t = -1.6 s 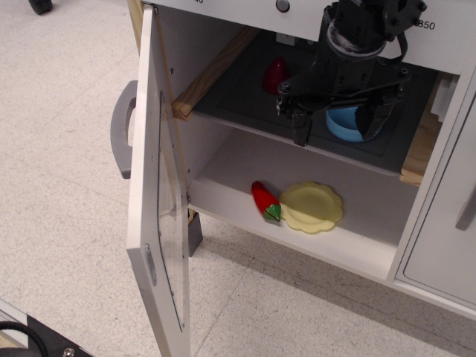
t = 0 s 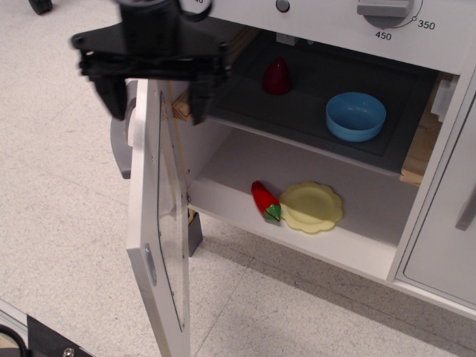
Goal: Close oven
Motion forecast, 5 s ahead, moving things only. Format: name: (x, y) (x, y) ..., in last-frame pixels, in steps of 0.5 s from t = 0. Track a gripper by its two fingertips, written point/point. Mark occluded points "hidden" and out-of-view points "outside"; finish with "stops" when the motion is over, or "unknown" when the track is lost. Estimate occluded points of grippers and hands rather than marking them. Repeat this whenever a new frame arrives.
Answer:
white oven door with window and gray handle: (163, 212) (181, 210) (199, 207) (229, 198) (260, 180) (268, 174) (268, 174) (270, 172) (280, 161) (286, 152) (289, 145)
black robot gripper: (119, 119)/(197, 123) (150, 136)/(225, 134) (180, 154)/(252, 145) (229, 160)/(295, 142) (294, 133)/(361, 113) (295, 132)/(371, 115) (271, 173)/(343, 166) (260, 206)/(326, 210) (296, 184)/(358, 187) (311, 177)/(371, 178) (313, 176)/(373, 178)

